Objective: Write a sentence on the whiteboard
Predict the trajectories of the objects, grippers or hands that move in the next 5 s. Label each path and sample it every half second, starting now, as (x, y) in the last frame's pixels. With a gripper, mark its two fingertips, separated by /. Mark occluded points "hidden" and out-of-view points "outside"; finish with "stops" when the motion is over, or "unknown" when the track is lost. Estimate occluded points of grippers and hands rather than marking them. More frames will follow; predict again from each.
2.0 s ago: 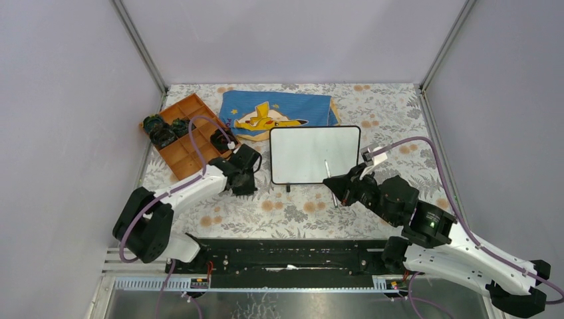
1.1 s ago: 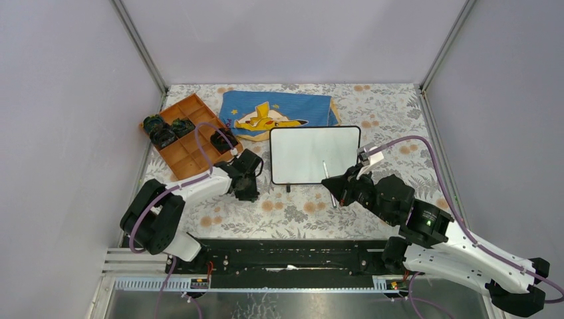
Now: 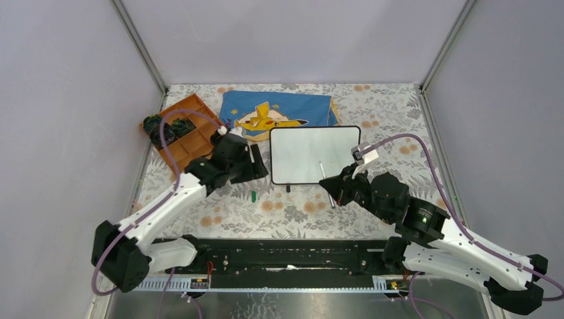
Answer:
white marker pen: (327, 184) (315, 185) (296, 184) (289, 187) (287, 188) (286, 164) (278, 139) (274, 134) (276, 134) stops
robot's left gripper: (250, 176)/(267, 172) (259, 152)/(271, 161) (281, 159)/(282, 174) (283, 168)/(283, 174) (284, 172)/(284, 172) (273, 148)/(273, 148) (257, 123)/(257, 123) (250, 120)/(250, 120) (252, 121)/(252, 121) (259, 122)/(259, 122) (259, 122)/(259, 122)
robot's right gripper: (322, 180)/(322, 180) (309, 182)/(309, 181) (288, 181)/(288, 181) (280, 183)/(280, 183) (279, 184)/(279, 184) (283, 180)/(292, 162) (278, 151)/(285, 141) (274, 140)/(279, 134) (270, 137)/(276, 132) (272, 134)/(276, 131) (272, 133)/(275, 131)

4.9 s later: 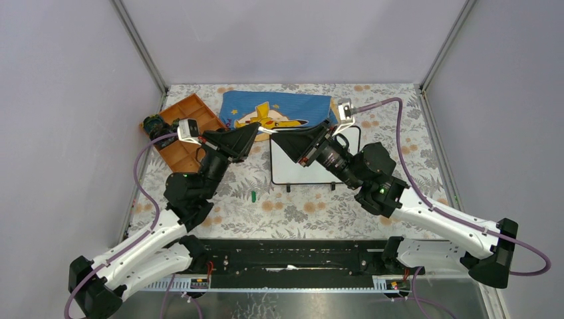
white marker pen: (279, 134) (279, 134) (280, 134) (281, 133) (281, 134) (281, 134) (281, 135) (281, 136) (281, 136) (282, 136) (301, 137)

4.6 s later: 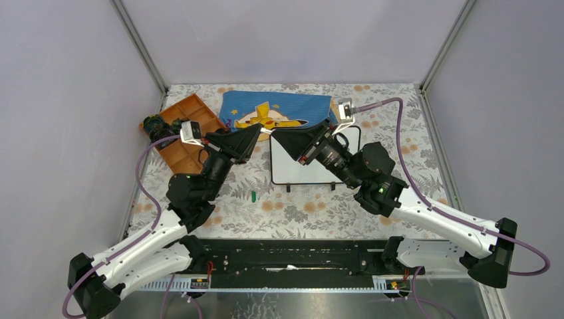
white marker pen: (282, 136) (307, 137) (333, 139) (340, 160) (342, 174) (338, 175) (334, 174) (325, 172) (315, 170) (310, 167) (306, 164)
robot's left gripper: (261, 124)/(261, 124) (264, 130)/(258, 128) (245, 135)/(264, 138) (266, 160)/(286, 166) (254, 152)/(269, 152) (257, 140)/(269, 143) (266, 148)/(272, 151) (270, 151)/(274, 153) (274, 155)/(276, 157) stops
robot's right gripper: (273, 131)/(275, 130) (278, 132)/(279, 131) (327, 136)/(329, 135) (335, 164)/(337, 164) (333, 171)/(335, 170) (331, 171)/(333, 170) (327, 171)/(329, 170) (320, 170)/(322, 169) (307, 167)/(309, 166) (302, 164)/(304, 163) (299, 156)/(301, 155)

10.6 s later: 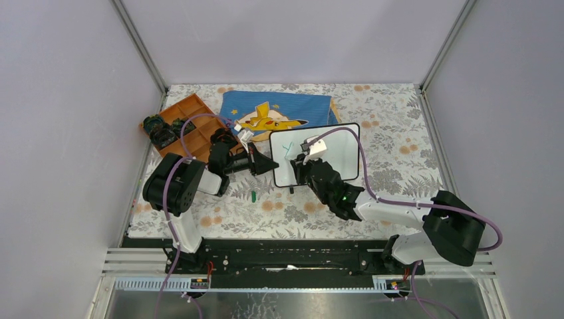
white marker pen: (300, 166) (299, 168) (310, 159) (307, 160) (305, 160) (305, 162) (306, 163) (308, 162) (307, 159) (305, 159) (310, 157)
robot's right gripper: (293, 160)/(295, 160) (292, 163)/(294, 162) (305, 152)/(307, 151) (301, 153)/(303, 152) (299, 154)/(300, 154) (298, 155)/(300, 154) (302, 157)/(303, 157) (303, 156)/(305, 155) (302, 154)/(304, 153) (299, 154)/(301, 154) (306, 149)/(308, 148)

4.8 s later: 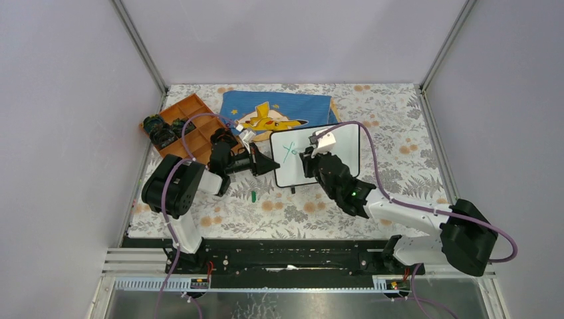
white marker pen: (308, 158) (314, 155) (313, 156) (314, 159) (317, 161) (320, 160) (320, 157) (322, 157) (328, 155) stops
robot's right gripper: (302, 153)/(304, 152) (308, 149)/(310, 148) (308, 151)/(310, 150) (308, 152)/(310, 152) (311, 157)/(312, 157) (316, 155)/(318, 155) (315, 151)/(317, 150) (317, 149)/(319, 149) (327, 148)/(329, 147) stops

